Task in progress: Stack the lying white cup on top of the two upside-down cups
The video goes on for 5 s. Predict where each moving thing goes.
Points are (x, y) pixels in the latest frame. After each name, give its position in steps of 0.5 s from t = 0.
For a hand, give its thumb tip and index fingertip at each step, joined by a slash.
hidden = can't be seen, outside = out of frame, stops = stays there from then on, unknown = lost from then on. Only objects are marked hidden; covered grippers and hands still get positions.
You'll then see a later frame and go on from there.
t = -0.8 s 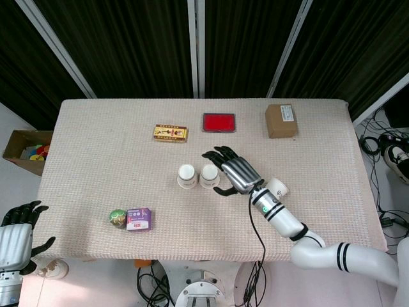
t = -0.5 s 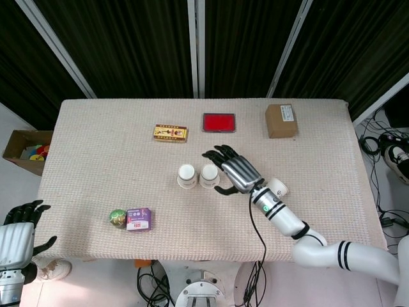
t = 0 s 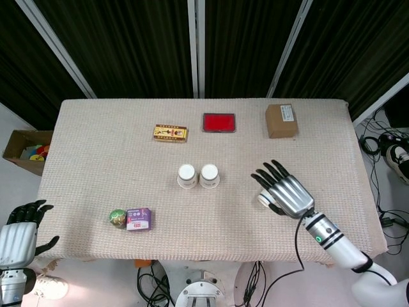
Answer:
white paper cup: (273, 193) (273, 193) (272, 193) (270, 193) (248, 187) (220, 173) (201, 166) (196, 166) stops
left robot hand: (58, 237)/(52, 207) (58, 240)/(52, 209) (54, 244)/(48, 213) (53, 244)/(46, 214) (54, 244)/(46, 214) (53, 244)/(46, 214) (53, 244)/(46, 214) (52, 244)/(45, 215) (52, 245)/(45, 216) (52, 245)/(45, 216) (49, 244)/(42, 214)
right robot hand: (270, 205)/(251, 175) (273, 204)/(266, 189) (267, 202)/(258, 192) (266, 202)/(257, 191) (249, 197)/(243, 178) (222, 182)/(221, 158) (202, 173)/(203, 150) (196, 173)/(197, 150) (196, 174)/(196, 151) (197, 175)/(195, 149) (208, 177)/(213, 135)

